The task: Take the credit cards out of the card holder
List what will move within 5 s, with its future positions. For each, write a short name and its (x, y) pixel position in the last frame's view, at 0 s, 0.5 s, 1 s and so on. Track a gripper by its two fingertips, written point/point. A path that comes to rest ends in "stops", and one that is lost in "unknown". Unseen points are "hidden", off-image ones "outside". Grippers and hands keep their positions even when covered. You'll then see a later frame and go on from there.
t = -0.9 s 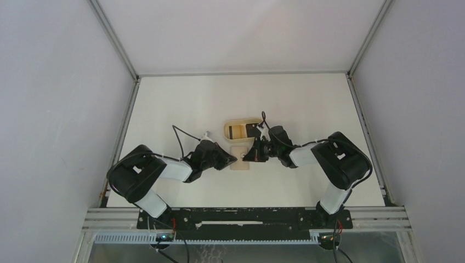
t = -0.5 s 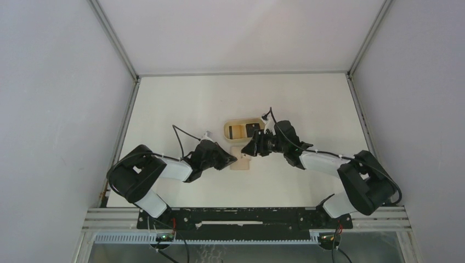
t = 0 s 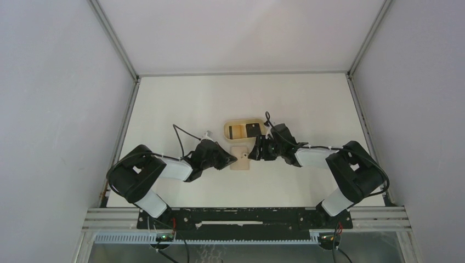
robot's right gripper: (249, 156)/(257, 156) (244, 155)/(250, 156) (245, 156)/(249, 157) (244, 155)/(248, 156) (241, 152)/(246, 154) (240, 152)/(244, 153) (239, 151)/(243, 152) (239, 152)/(243, 152) (241, 153)/(244, 153) (239, 152)/(242, 152) (238, 151)/(240, 151)

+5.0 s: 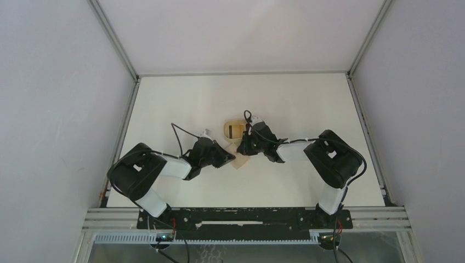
tan card holder: (237, 155) (237, 155) (237, 155) (238, 155) (238, 154) (238, 154) (237, 154) (237, 155) (228, 154) (220, 154) (220, 154)
robot's left gripper: (234, 157)/(234, 157) (234, 157)/(234, 157) (235, 156)/(235, 156) (235, 156)/(235, 156) (235, 155)/(235, 155) (234, 155)/(234, 155) (234, 155)/(234, 155) (234, 154)/(234, 154) (228, 152)/(228, 152) (208, 146)/(221, 139) (180, 146)/(196, 138)
robot's right gripper: (238, 151)/(240, 151) (236, 153)/(242, 151) (238, 153)/(242, 152) (238, 153)/(242, 152) (237, 152)/(241, 152) (238, 153)/(242, 152) (239, 156)/(243, 155) (239, 157)/(242, 156) (243, 153)/(261, 148) (255, 147)/(270, 142) (260, 144)/(276, 142)

